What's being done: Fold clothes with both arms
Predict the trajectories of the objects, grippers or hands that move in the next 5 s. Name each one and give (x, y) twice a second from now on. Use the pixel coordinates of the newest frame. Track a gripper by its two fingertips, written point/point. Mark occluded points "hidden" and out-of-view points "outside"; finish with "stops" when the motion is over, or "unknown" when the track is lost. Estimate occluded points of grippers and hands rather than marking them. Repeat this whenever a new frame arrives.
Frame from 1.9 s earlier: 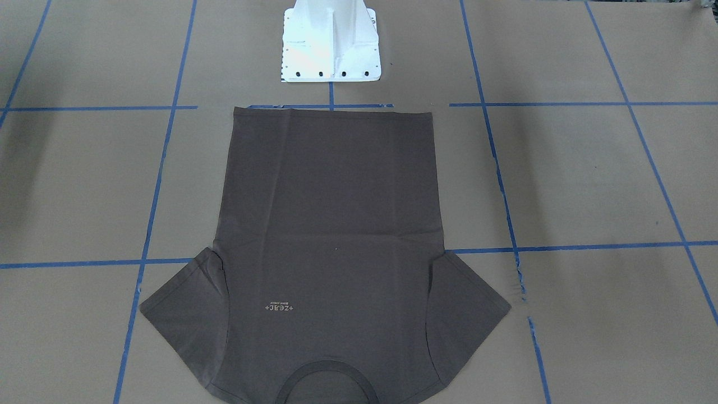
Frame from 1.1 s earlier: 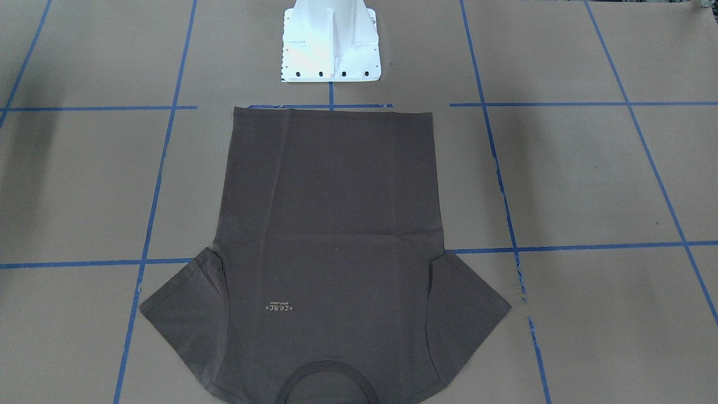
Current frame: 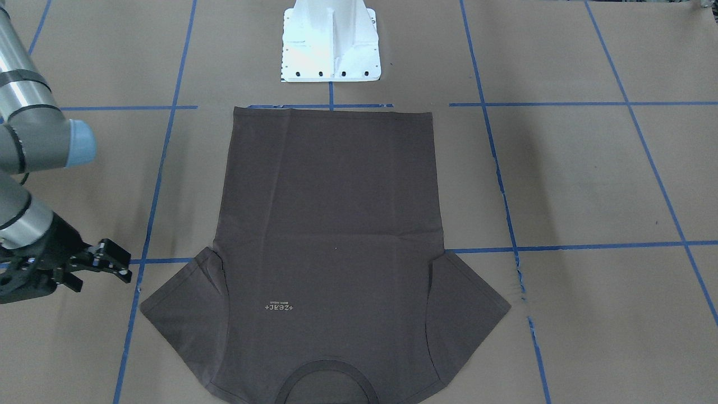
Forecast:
robot's right gripper: (122, 278)/(75, 288) (165, 300)/(123, 303) (161, 315)/(118, 316) (159, 317)/(135, 319) (162, 315)/(131, 317) (170, 310)/(125, 313) (173, 306)/(130, 309) (164, 307)/(143, 309) (157, 308)/(156, 308) (168, 308)/(167, 308) (236, 311)/(235, 312)

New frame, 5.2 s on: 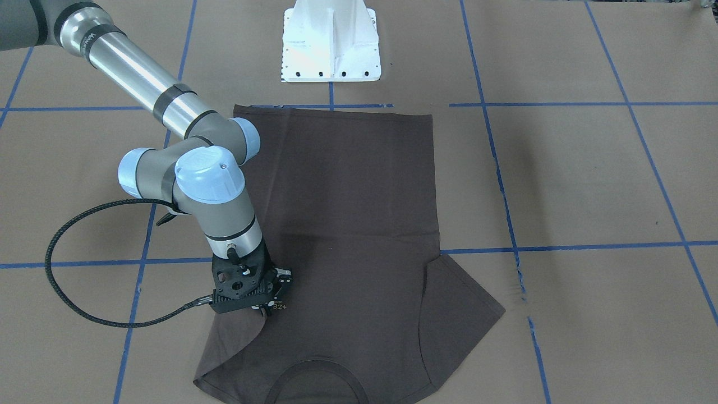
robot's left gripper: outside outside outside/(673, 229) (587, 265)/(543, 255) (527, 289)/(486, 286) (525, 303)/(485, 305) (518, 304)/(479, 306) (513, 305)/(480, 307) (504, 307)/(483, 309) (489, 308)/(488, 308) (446, 308)/(445, 308)
robot's right gripper: (265, 313)/(264, 313) (290, 309)/(265, 314) (260, 277)/(212, 284) (223, 262)/(174, 270) (215, 264)/(166, 272) (204, 264)/(155, 275) (196, 263)/(146, 274) (194, 264)/(144, 275) (192, 265)/(142, 276) (188, 267)/(137, 278) (178, 266)/(128, 276)

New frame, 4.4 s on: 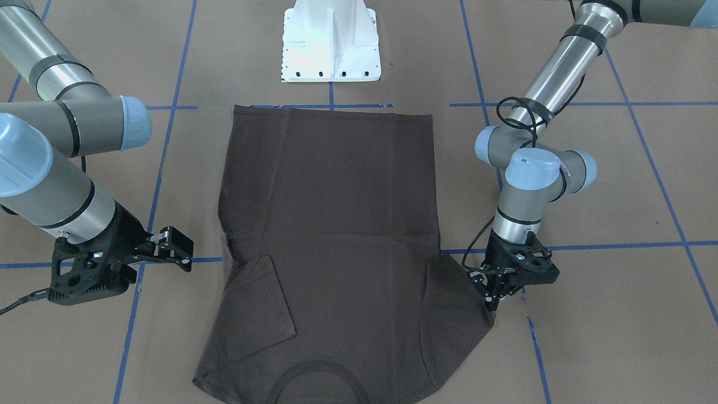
robot's left gripper: (490, 308)/(490, 308) (463, 304)/(462, 304) (376, 316)/(375, 317) (366, 300)/(337, 305) (390, 271)/(347, 271) (445, 221)/(400, 215) (456, 197)/(411, 188) (454, 193)/(408, 183) stops
robot's right gripper: (189, 267)/(138, 278) (183, 266)/(132, 276) (167, 268)/(116, 277) (162, 266)/(112, 275) (167, 230)/(120, 235) (223, 161)/(184, 160) (260, 116)/(225, 118) (259, 114)/(226, 116) (254, 114)/(222, 115) (249, 113)/(226, 114) (241, 111)/(240, 111)

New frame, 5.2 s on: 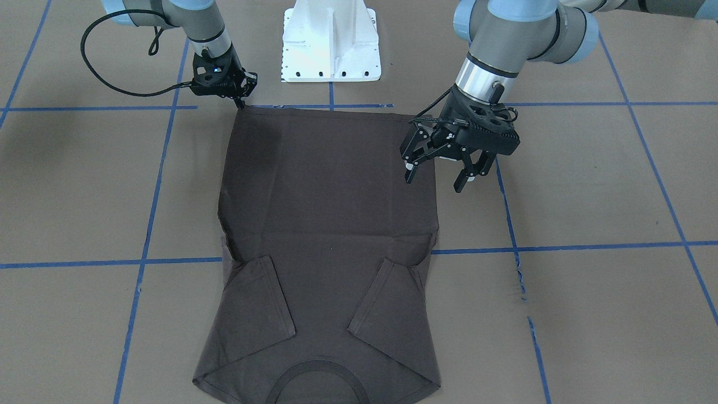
dark brown T-shirt: (323, 259) (323, 259) (323, 258) (323, 258) (323, 258) (323, 258) (323, 258) (324, 256) (325, 252) (326, 247) (339, 201)
robot's left gripper: (454, 190)/(409, 181) (436, 162)/(399, 161) (432, 123)/(402, 130) (435, 110)/(409, 121) (435, 111)/(411, 122) (435, 113)/(412, 123) (431, 117)/(417, 123) (424, 119)/(420, 120) (418, 115)/(418, 115) (406, 86)/(405, 86) (408, 36)/(407, 36)
robot's right gripper: (242, 107)/(241, 107) (241, 100)/(240, 100) (243, 104)/(242, 104) (251, 102)/(250, 102) (251, 103)/(251, 103) (251, 103)/(250, 103) (251, 104)/(250, 104) (250, 104)/(249, 104) (249, 104)/(248, 104) (247, 89)/(246, 89) (238, 55)/(237, 55)

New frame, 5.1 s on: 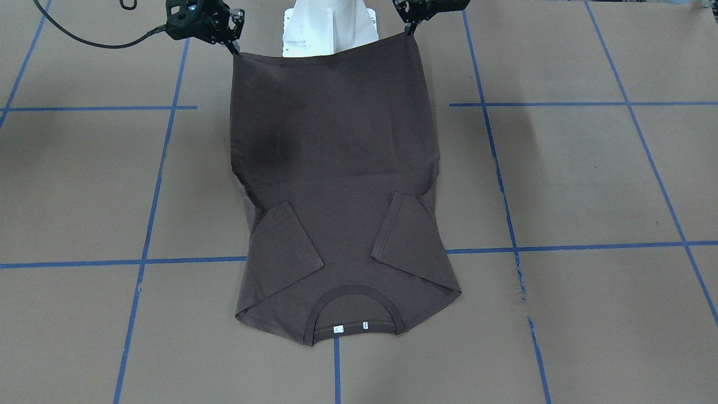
dark brown T-shirt: (341, 193) (342, 192) (344, 201) (347, 229) (347, 239) (347, 243) (347, 248) stops
robot's left gripper: (408, 32)/(407, 32) (413, 40)/(412, 40) (434, 83)/(433, 83) (458, 142)/(457, 142) (471, 186)/(470, 186) (467, 228)/(466, 228) (468, 271)/(467, 272) (471, 281)/(470, 281) (468, 282)/(467, 282) (469, 282)/(454, 281) (482, 274)/(440, 271)
robot's right gripper: (236, 51)/(235, 51) (236, 57)/(235, 58) (225, 103)/(224, 103) (215, 169)/(214, 169) (206, 225)/(204, 225) (220, 276)/(219, 277) (227, 292)/(226, 292) (223, 303)/(222, 303) (227, 305)/(225, 305) (230, 302)/(218, 303) (255, 255)/(215, 260)

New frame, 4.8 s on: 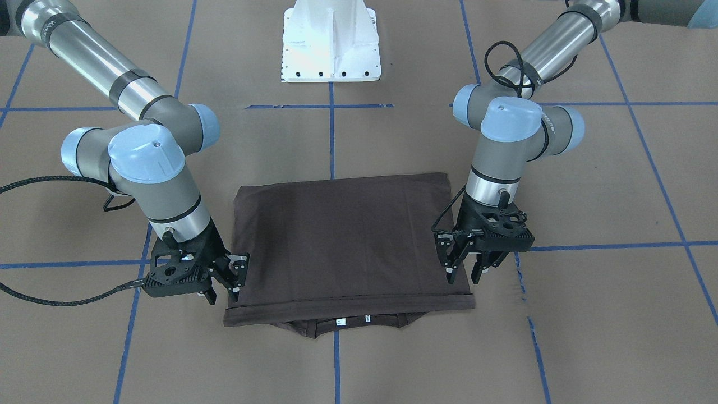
dark brown T-shirt: (348, 252) (348, 252) (348, 252) (348, 252) (348, 252) (326, 225) (301, 193) (279, 165) (274, 158) (270, 153) (270, 153)
robot's left gripper: (480, 279)/(444, 278) (478, 268)/(436, 263) (478, 265)/(436, 260) (480, 264)/(439, 260) (482, 264)/(441, 260) (482, 264)/(441, 260) (479, 264)/(438, 259) (478, 264)/(437, 259) (471, 258)/(431, 253) (435, 215)/(402, 218) (401, 166)/(375, 178)
robot's right gripper: (248, 282)/(216, 286) (248, 206)/(209, 209) (254, 191)/(220, 192) (259, 207)/(227, 207) (253, 206)/(240, 206) (245, 199)/(245, 199) (227, 141)/(227, 141) (225, 69)/(225, 69) (237, 58)/(220, 62) (236, 90)/(201, 98) (231, 118)/(195, 126)

